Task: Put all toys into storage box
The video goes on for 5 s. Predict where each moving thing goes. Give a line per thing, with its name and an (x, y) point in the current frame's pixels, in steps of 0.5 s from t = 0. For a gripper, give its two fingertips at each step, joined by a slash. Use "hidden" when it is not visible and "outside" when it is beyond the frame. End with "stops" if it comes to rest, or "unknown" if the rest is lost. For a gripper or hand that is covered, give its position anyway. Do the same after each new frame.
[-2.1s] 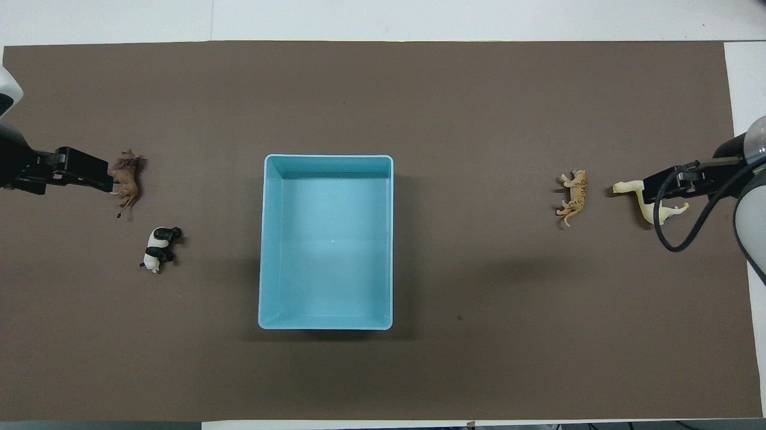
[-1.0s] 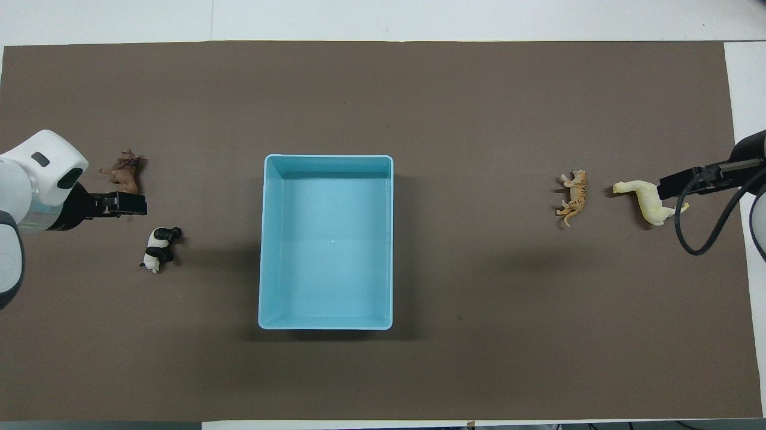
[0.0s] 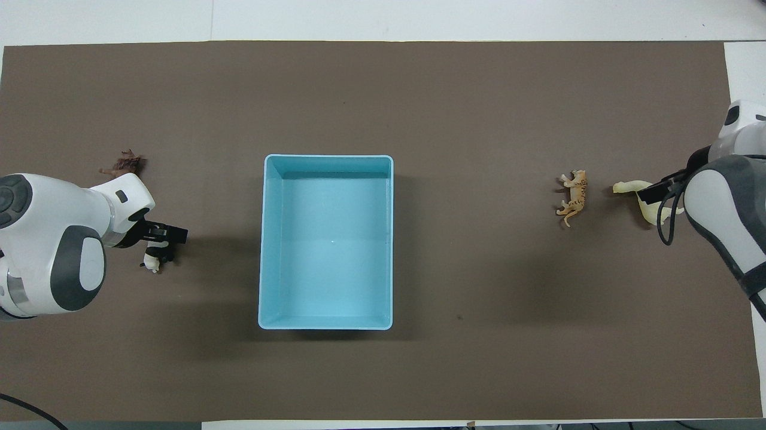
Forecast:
black and white toy panda: (160, 248) (160, 248) (160, 248) (159, 246) (169, 235) (224, 226) (264, 241) (305, 256) (311, 258) stops
cream toy llama: (649, 201) (649, 201) (649, 201) (649, 201) (649, 201) (645, 193) (629, 167) (614, 140) (556, 139) (388, 182) hidden
robot's left gripper: (180, 235)/(138, 230) (182, 239)/(141, 234) (182, 240)/(143, 235) (177, 242)/(154, 239) (167, 225)/(148, 226) (254, 214)/(233, 220) (316, 220)/(279, 235) (256, 188)/(208, 206) (133, 171)/(80, 178) (113, 155)/(65, 163) (134, 173)/(89, 182)
robot's right gripper: (678, 176)/(639, 195) (667, 195)/(629, 211) (680, 200)/(641, 215) (679, 204)/(638, 215) (677, 202)/(636, 213) (661, 203)/(641, 209) (680, 178)/(660, 184) (638, 149)/(616, 151) (497, 173)/(475, 168) (381, 207)/(360, 198) (340, 222)/(319, 213)

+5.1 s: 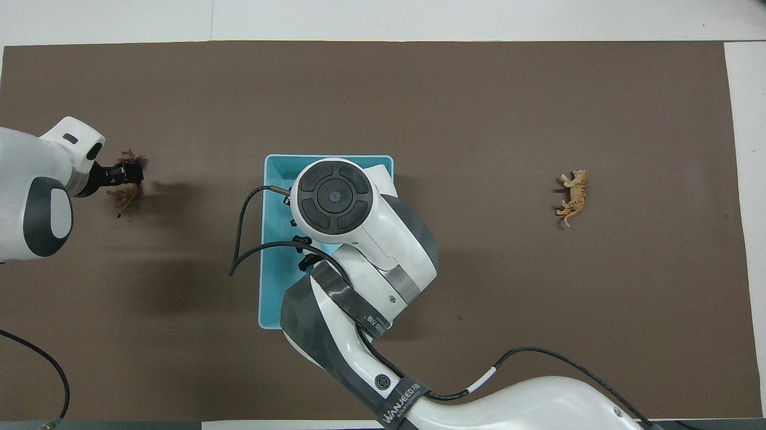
brown toy lion: (126, 179) (126, 179) (117, 177) (110, 168) hidden hidden (367, 237) stops
orange toy tiger: (573, 197) (573, 197) hidden hidden (573, 197) (573, 197) (573, 197) (576, 197) (584, 195) (577, 185) (467, 180)
robot's left gripper: (134, 177)/(90, 186) (141, 189)/(98, 198) (129, 190)/(116, 193) (130, 177)/(126, 178) (244, 198)/(239, 201) (310, 216)/(283, 234) (296, 200)/(249, 232) (159, 185)/(100, 207) (111, 203)/(47, 213) (120, 199)/(56, 205) (118, 204)/(56, 206)
robot's right gripper: (342, 222)/(318, 212) (377, 209)/(331, 189) (487, 158)/(435, 144) (596, 161)/(548, 155) (607, 185)/(563, 181) (606, 194)/(564, 190) (608, 198)/(567, 193) (601, 199)/(569, 195) (596, 200)/(580, 200) (593, 183)/(576, 182) (470, 180)/(451, 174)

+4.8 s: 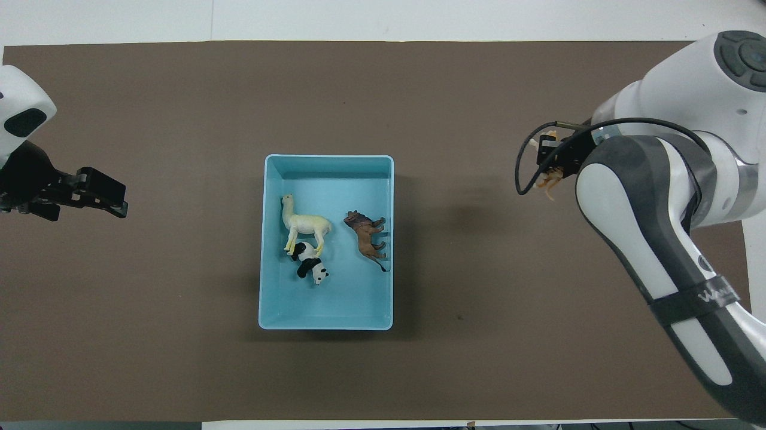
orange toy tiger: (552, 164) (358, 202) (338, 200) (327, 199) stops
robot's left gripper: (117, 207)/(54, 210) (123, 201)/(61, 202) (121, 198)/(58, 199) (123, 196)/(62, 197) (129, 197)/(67, 197) (123, 197)/(62, 198) stops
robot's right gripper: (538, 170)/(519, 165) (381, 210)/(362, 203) (372, 217)/(338, 205) (415, 204)/(367, 188) (565, 165)/(509, 161) (663, 177)/(604, 177) (707, 195)/(644, 196) (714, 192)/(650, 193) (731, 190)/(666, 193) stops

